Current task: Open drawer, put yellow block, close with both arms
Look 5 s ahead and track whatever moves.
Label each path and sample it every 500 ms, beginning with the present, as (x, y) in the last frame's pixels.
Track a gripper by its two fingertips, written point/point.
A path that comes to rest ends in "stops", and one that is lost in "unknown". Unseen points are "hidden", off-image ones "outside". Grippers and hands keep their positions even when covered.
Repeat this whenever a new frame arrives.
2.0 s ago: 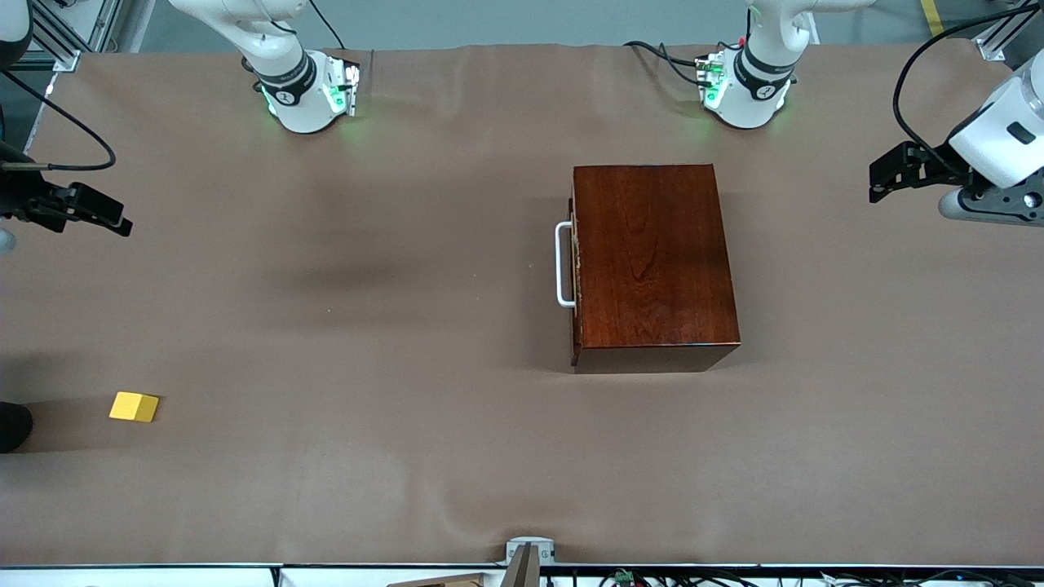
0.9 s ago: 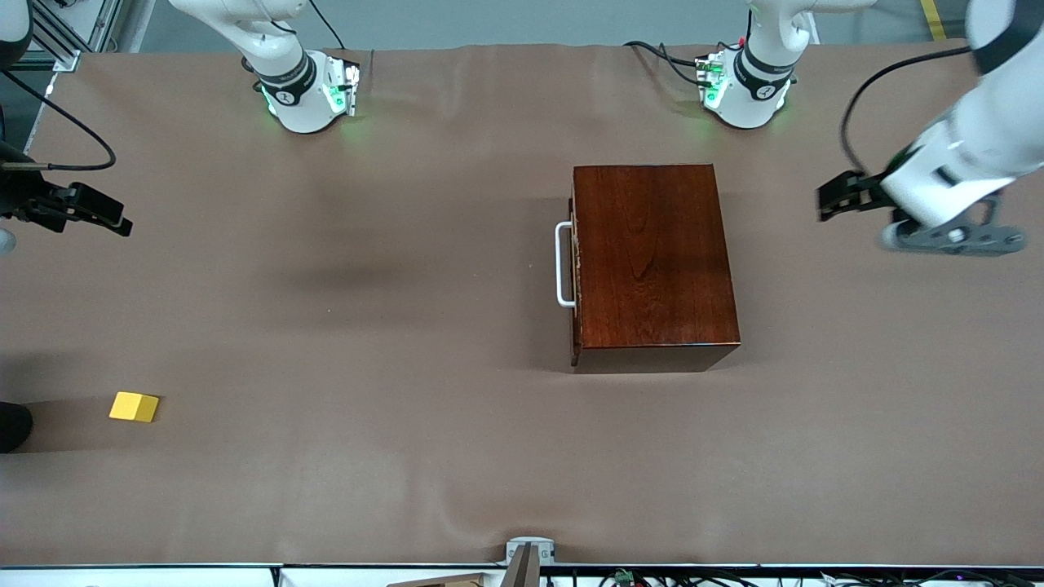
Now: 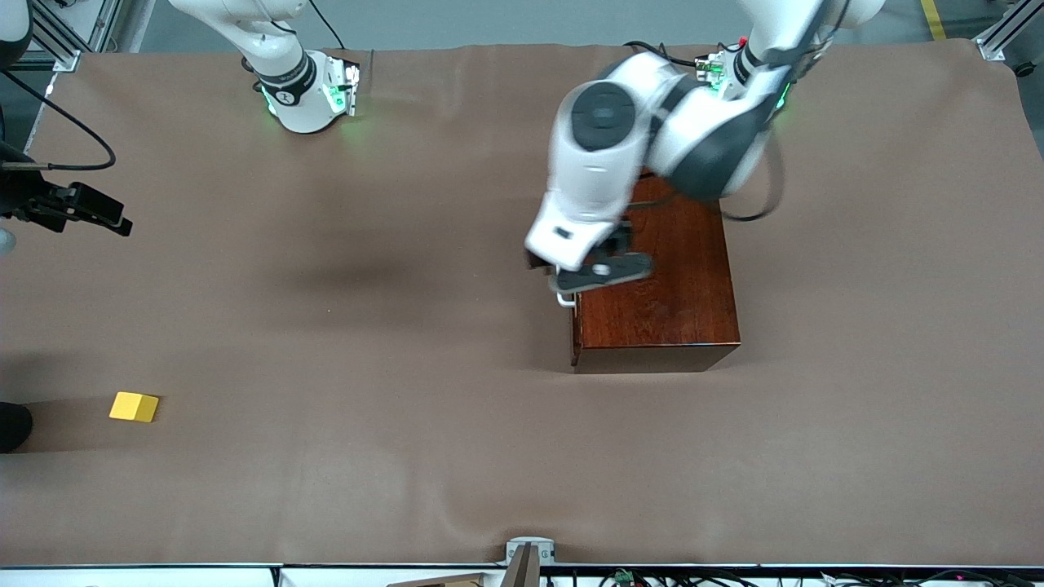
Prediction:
wooden drawer with white handle: (636, 266) (636, 266) (636, 266) (636, 266) (630, 266) (616, 267) (608, 267) (602, 267) (597, 267) stops
robot's left gripper: (552, 269)/(606, 257) (504, 273)/(550, 261) (524, 272)/(569, 262) (519, 272)/(563, 264) (514, 272)/(558, 265) (488, 273)/(533, 266) (479, 278)/(524, 271) (474, 282)/(519, 275) (470, 284)/(516, 276) stops

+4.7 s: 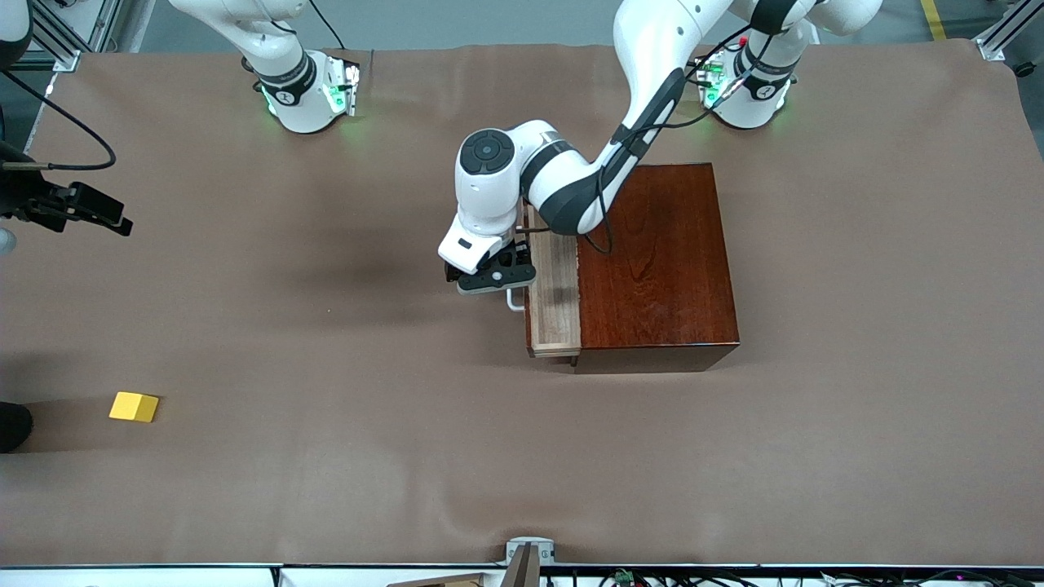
robot's left gripper: (464, 285)/(509, 278) (464, 285)/(509, 278) (464, 285)/(509, 278) (464, 285)/(509, 278) (449, 283)/(498, 278) (441, 277)/(493, 272) (552, 330)/(604, 308) (686, 372)/(734, 339) (767, 358)/(820, 327) (835, 334)/(900, 314) (894, 256)/(966, 249)
robot's right gripper: (66, 226)/(127, 229) (66, 226)/(127, 229) (66, 226)/(127, 229) (66, 226)/(127, 229) (66, 226)/(127, 229) (65, 226)/(126, 230) outside/(8, 230) outside/(36, 338) (70, 383)/(118, 386) (119, 399)/(160, 402) (130, 405)/(154, 408)

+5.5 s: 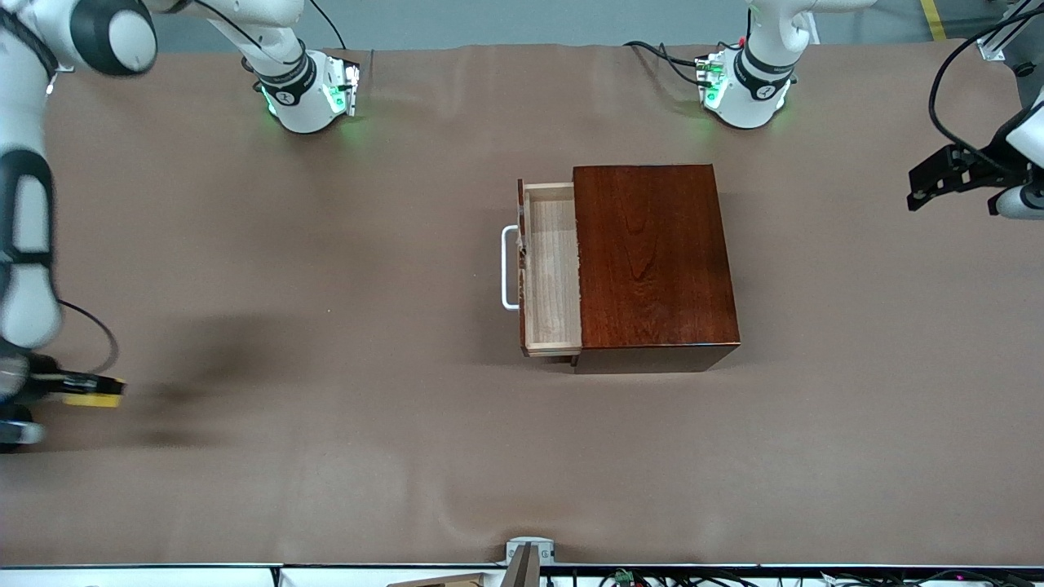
yellow block: (95, 393) (140, 326) (348, 294) (497, 297) (537, 309) (543, 304) (556, 294) (555, 299) stops
robot's left gripper: (913, 205)/(988, 208) (909, 193)/(984, 198) (903, 192)/(978, 196) (875, 195)/(949, 196) (857, 201)/(929, 203) (856, 203)/(928, 205) (856, 203)/(929, 205) (855, 206)/(926, 207) (855, 210)/(926, 212) stops
robot's right gripper: (87, 384)/(114, 386) (118, 307)/(150, 312) (369, 274)/(400, 283) (494, 296)/(523, 298) (521, 307)/(550, 303) (524, 306)/(553, 300) (544, 291)/(571, 285) (541, 294)/(568, 289) (534, 296)/(575, 290) (515, 296)/(565, 291) (408, 275)/(464, 278)

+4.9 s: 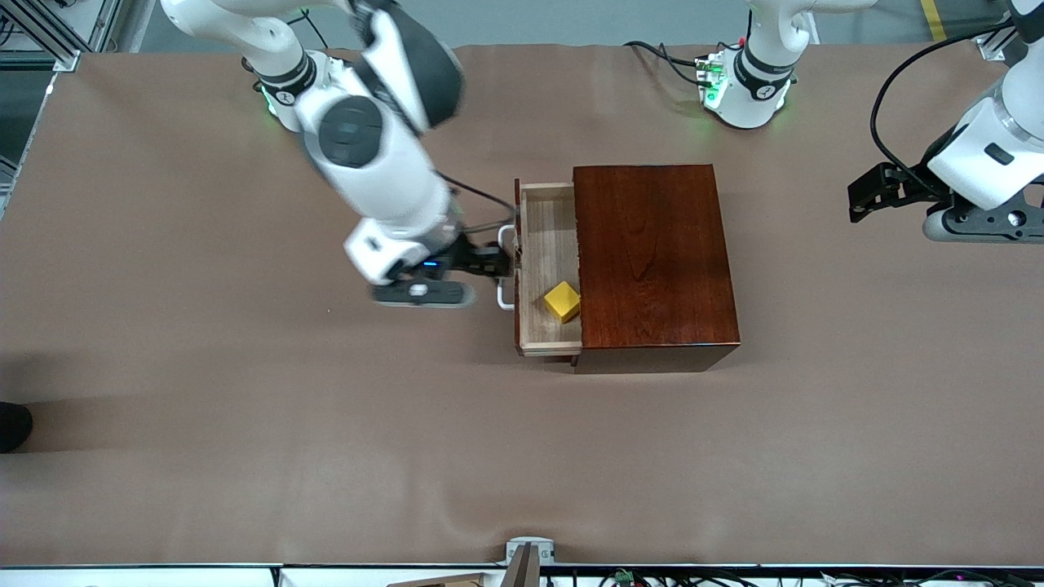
wooden drawer with white handle: (584, 267) (584, 267) (584, 267) (584, 267) (584, 267) (584, 267) (589, 267) (597, 267) (615, 267) (634, 266) (635, 266)
robot's left gripper: (855, 217)/(926, 219) (832, 234)/(901, 229) (735, 265)/(790, 246) (622, 263)/(662, 224) (556, 275)/(574, 226) (490, 273)/(490, 225) (494, 269)/(497, 226) (517, 278)/(514, 234) (545, 281)/(538, 238) (566, 284)/(561, 242) (564, 279)/(561, 237)
robot's right gripper: (446, 280)/(500, 280) (240, 280)/(301, 287) (79, 273)/(140, 279) (77, 250)/(137, 256) (69, 236)/(130, 241) stops

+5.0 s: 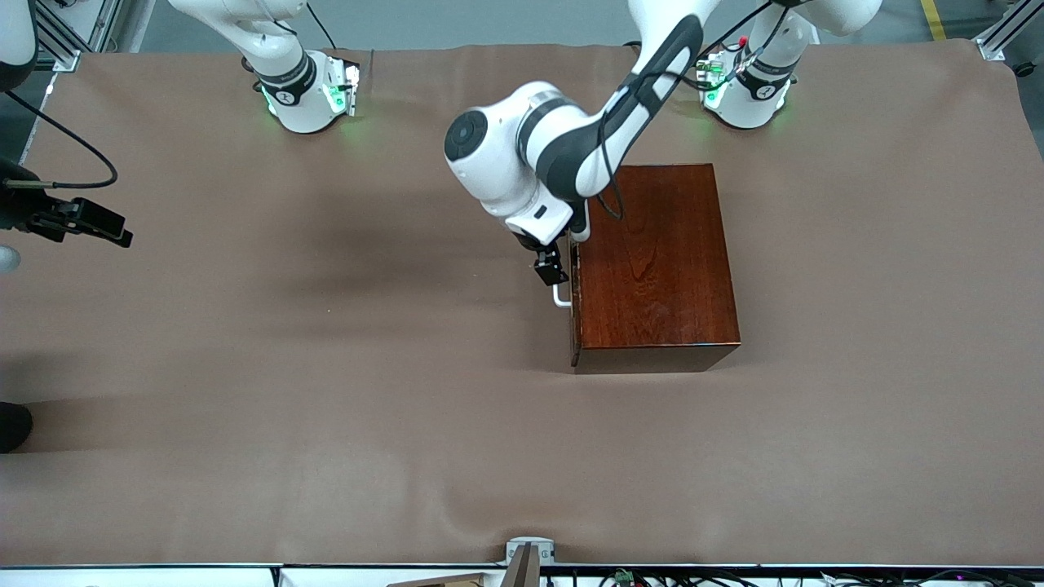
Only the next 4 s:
robot's left gripper: (564, 279)/(560, 237) (578, 281)/(579, 235) (688, 341)/(691, 287) (813, 354)/(826, 297) (894, 326)/(928, 277) (914, 248)/(967, 219) (883, 202)/(951, 200) stops

